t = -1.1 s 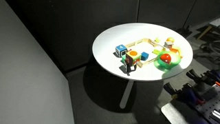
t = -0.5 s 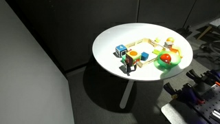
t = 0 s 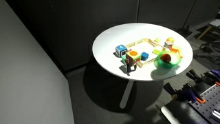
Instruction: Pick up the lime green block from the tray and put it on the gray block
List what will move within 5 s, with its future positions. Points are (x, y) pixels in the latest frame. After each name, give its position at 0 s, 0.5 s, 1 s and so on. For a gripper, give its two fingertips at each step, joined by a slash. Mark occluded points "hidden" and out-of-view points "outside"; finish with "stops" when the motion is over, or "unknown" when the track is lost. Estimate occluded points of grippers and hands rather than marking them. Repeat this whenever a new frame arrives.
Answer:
gripper: outside/(218, 19) (204, 13)/(194, 19) (186, 18)/(176, 22) (180, 21)/(170, 24) (180, 21)/(170, 24) (179, 24)/(169, 28) (174, 31)/(166, 35) (169, 39)/(162, 42) (165, 41)/(158, 44) (162, 43)/(156, 47) (161, 45)/(155, 49)

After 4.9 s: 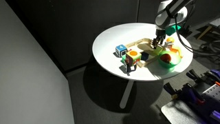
lime green block: (158, 50) (158, 50) (157, 50) (159, 44) (167, 38) (172, 36) (173, 39) (172, 40) (171, 41) stops
gripper: (161, 45)/(155, 49) (160, 47)/(154, 51) (158, 48)/(155, 50) (160, 42)/(156, 44) (169, 35)/(164, 37) (174, 34)/(169, 36) (176, 37)/(170, 39) (176, 37)/(169, 40) (178, 34)/(170, 37) (182, 30)/(173, 34) (188, 30)/(179, 34)

